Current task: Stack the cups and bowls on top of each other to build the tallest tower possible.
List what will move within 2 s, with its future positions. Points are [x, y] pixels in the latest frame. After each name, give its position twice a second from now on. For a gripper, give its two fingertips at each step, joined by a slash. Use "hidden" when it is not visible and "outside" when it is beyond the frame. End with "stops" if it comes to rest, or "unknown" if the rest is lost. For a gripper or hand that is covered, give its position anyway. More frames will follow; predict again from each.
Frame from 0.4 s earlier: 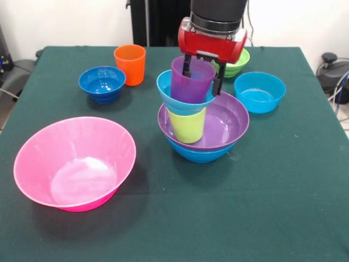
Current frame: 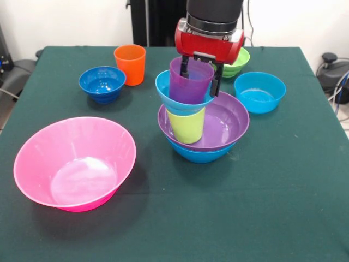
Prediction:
purple cup: [190, 80] [193, 82] [196, 83] [201, 85] [200, 86]
small light blue bowl: [185, 92] [187, 94] [190, 94] [194, 95] [194, 95]
gripper: [212, 95]/[189, 90] [217, 98]/[195, 94] [233, 100]/[209, 97] [242, 101]/[218, 99] [240, 101]/[216, 99]

